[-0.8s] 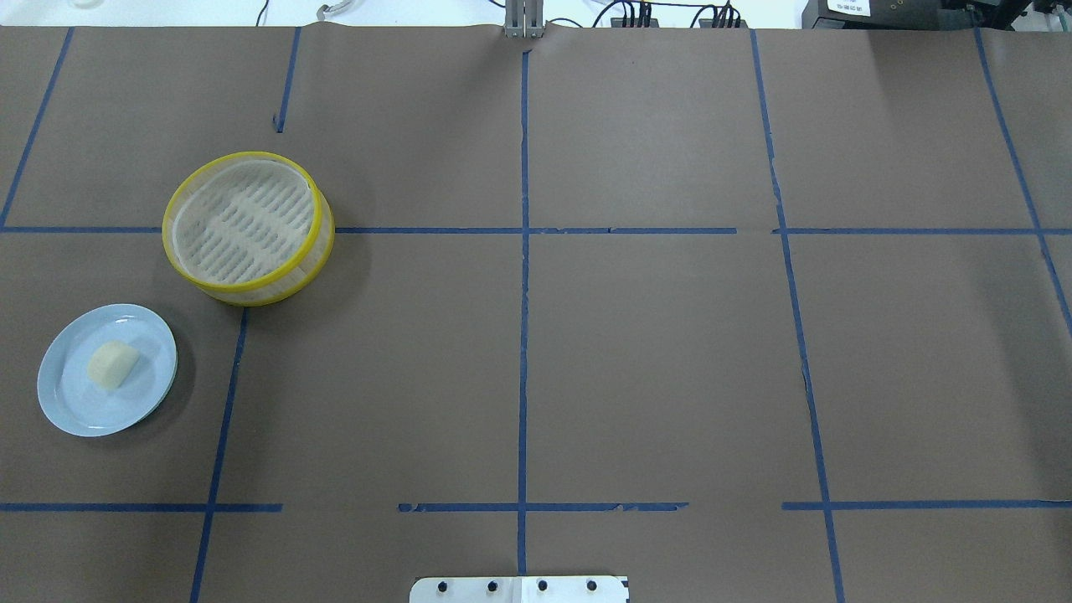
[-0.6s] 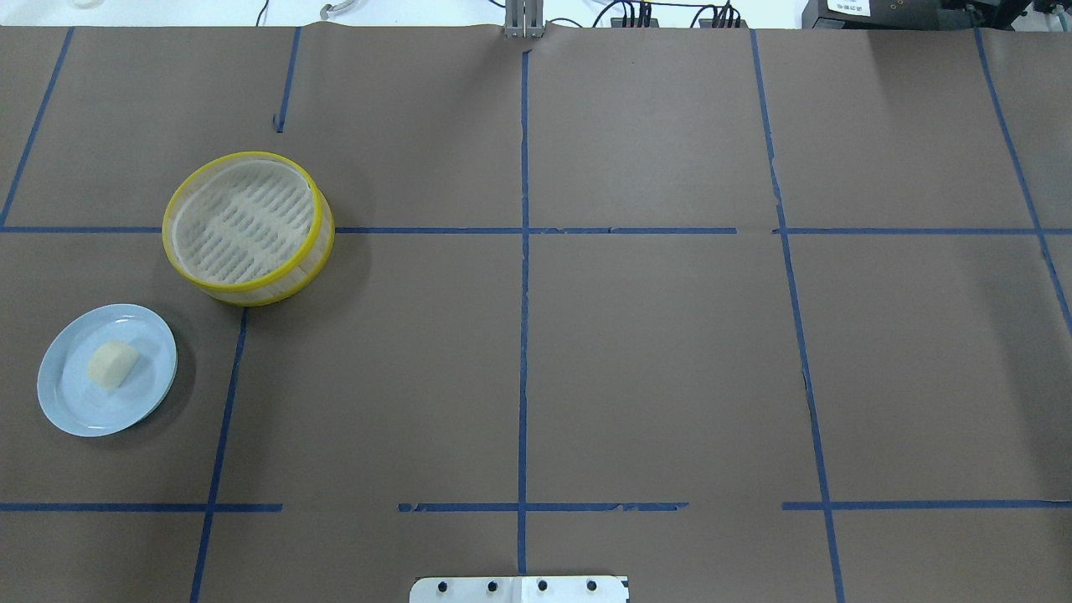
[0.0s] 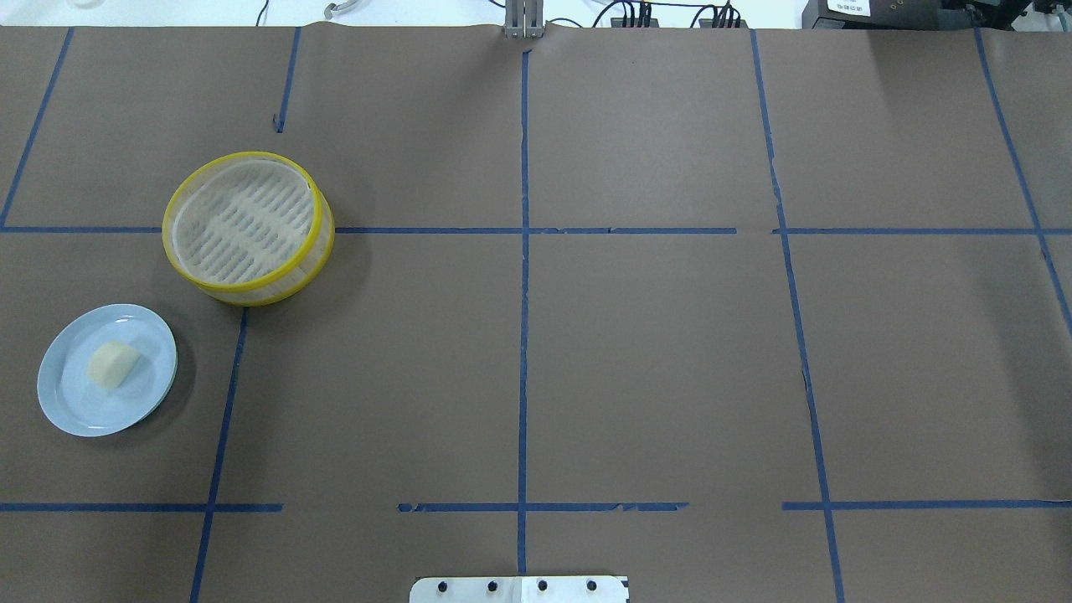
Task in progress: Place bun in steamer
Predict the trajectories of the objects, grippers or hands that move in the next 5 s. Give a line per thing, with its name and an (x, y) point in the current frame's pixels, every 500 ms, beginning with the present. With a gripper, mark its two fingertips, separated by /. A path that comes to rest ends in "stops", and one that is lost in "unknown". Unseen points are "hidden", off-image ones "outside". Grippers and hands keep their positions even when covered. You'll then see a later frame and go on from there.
white bun: (112, 363) (112, 363) (112, 363) (112, 363) (112, 363) (112, 363) (112, 363) (112, 363) (118, 364) (124, 364) (135, 332)
robot's left gripper: outside outside outside outside/(17, 294) (42, 319)/(97, 338) (73, 347)/(125, 366) (88, 356)/(138, 374) (99, 361)/(141, 376) (108, 365)/(138, 377) (115, 363)/(138, 372) (121, 331)/(145, 340)

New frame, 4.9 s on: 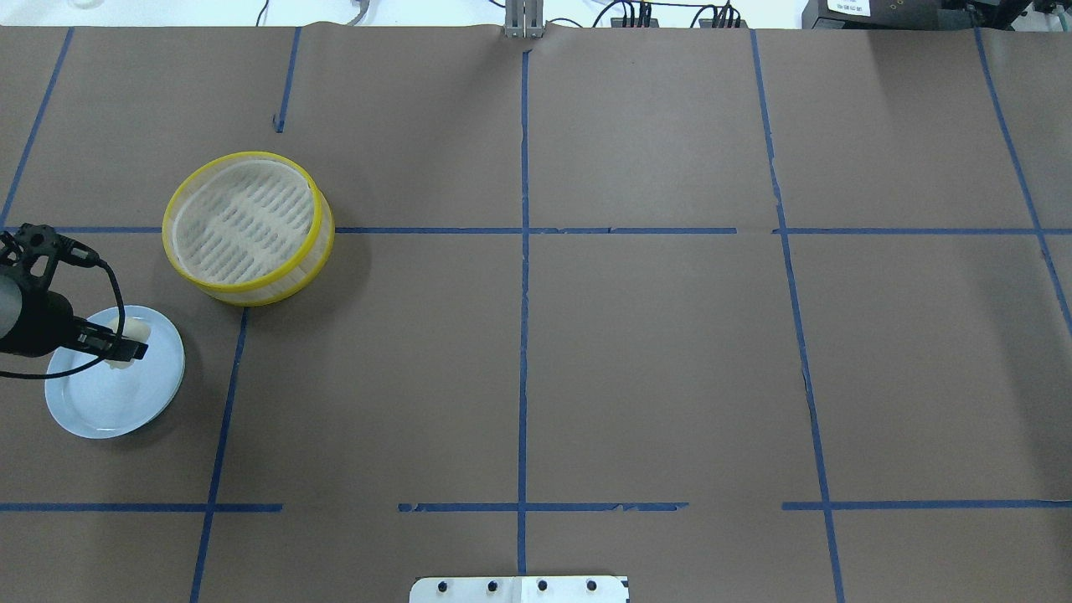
white bun: (127, 343) (187, 253) (228, 224) (244, 225) (254, 234) stops
robot's left gripper: (121, 340)/(144, 349) (171, 254)/(197, 262) (213, 223)/(239, 227) (231, 222)/(257, 223) (243, 236)/(270, 236) (240, 244)/(274, 243) (216, 221)/(275, 220) (97, 133)/(170, 139) outside outside outside

